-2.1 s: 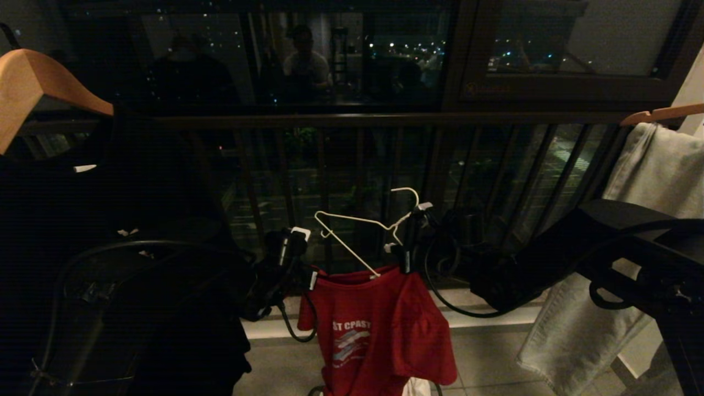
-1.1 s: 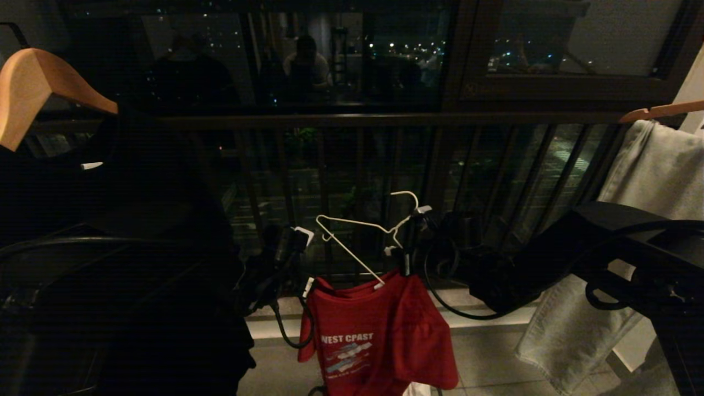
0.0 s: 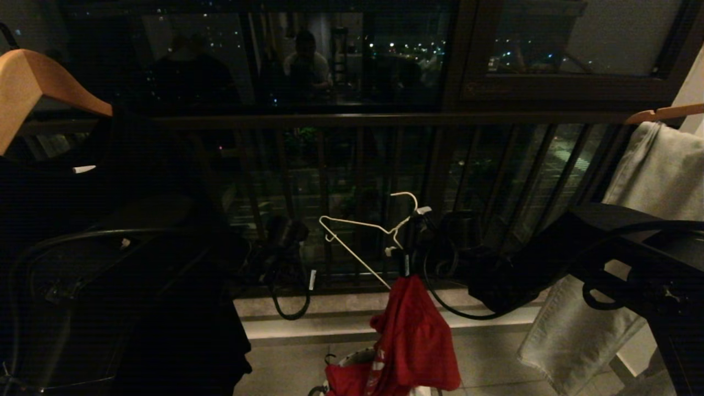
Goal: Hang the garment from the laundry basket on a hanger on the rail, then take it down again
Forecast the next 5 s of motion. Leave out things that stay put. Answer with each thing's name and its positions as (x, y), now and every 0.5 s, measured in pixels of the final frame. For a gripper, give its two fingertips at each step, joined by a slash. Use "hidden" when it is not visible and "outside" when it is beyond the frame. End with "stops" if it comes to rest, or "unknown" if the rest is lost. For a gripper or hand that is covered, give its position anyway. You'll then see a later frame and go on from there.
red printed T-shirt: (405, 348) (406, 351) (398, 357) (385, 371) (374, 383) stops
white wire hanger: (381, 249) (380, 249) (376, 247) (373, 244) (370, 242) (374, 246) (383, 248) (422, 242) (461, 236) (509, 215) (593, 137)
robot's left gripper: (290, 279)/(326, 283) (295, 263)/(306, 264) (297, 251)/(299, 251) (297, 247)/(298, 248) (296, 245)/(297, 245) (294, 243)/(295, 243) (293, 242)/(295, 242) (283, 251)/(284, 251) (273, 243)/(275, 244) (264, 233)/(265, 234) (260, 228)/(262, 229)
robot's right gripper: (386, 254)/(387, 253) (383, 254)/(384, 253) (379, 251)/(381, 251) (373, 243)/(375, 243) (369, 240)/(371, 239) (373, 243)/(375, 243) (379, 247)/(381, 247) (402, 261)/(404, 261) (442, 248)/(445, 247) (503, 213)/(506, 212) (580, 128)/(585, 127)

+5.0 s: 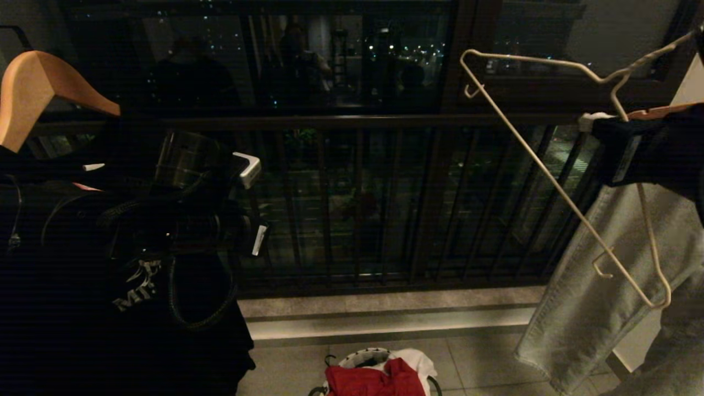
white wire hanger: (593, 137) (607, 79) (596, 84) (582, 94) (576, 93) (574, 94) (573, 97) (576, 97) (587, 101) (596, 108) (603, 114)
robot's left gripper: (260, 228)/(262, 229) (259, 223)/(261, 224) (258, 219)/(260, 220) stops
robot's right gripper: (580, 128)/(585, 127) (606, 68)/(611, 67) (588, 75)/(592, 74) (574, 83)/(578, 82) (570, 76)/(574, 75) (564, 81)/(568, 80) (549, 89)/(585, 78) (554, 99)/(621, 79) (625, 104)/outside outside outside

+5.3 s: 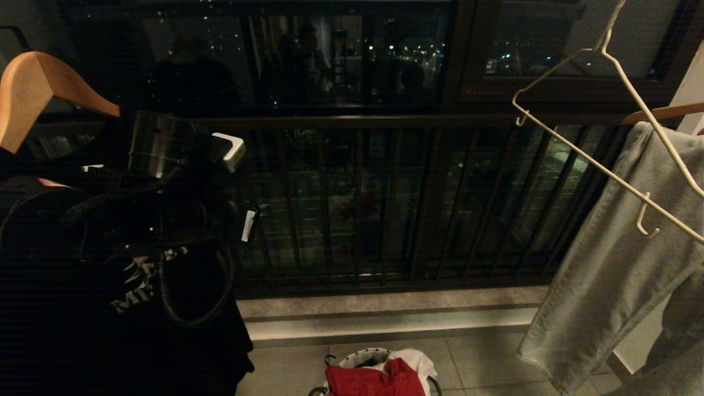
white wire hanger: (606, 118) (558, 117) (556, 115) (564, 116) (573, 118) (582, 120) (590, 120) (597, 121) (600, 120) (598, 118) (599, 114)
robot's left gripper: (247, 211)/(249, 212) (216, 216)/(218, 216) (117, 221)/(120, 221) outside outside outside outside outside outside outside outside

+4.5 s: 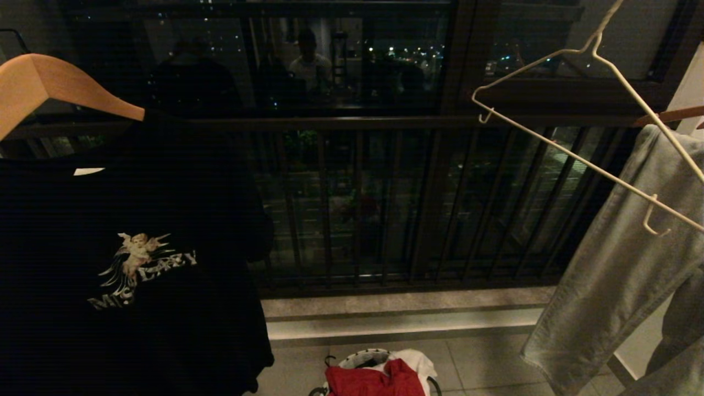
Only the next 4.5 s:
white wire hanger: (598, 118) (599, 114) (594, 109) (588, 105) (584, 104) (584, 102) (584, 101) (579, 100) stops

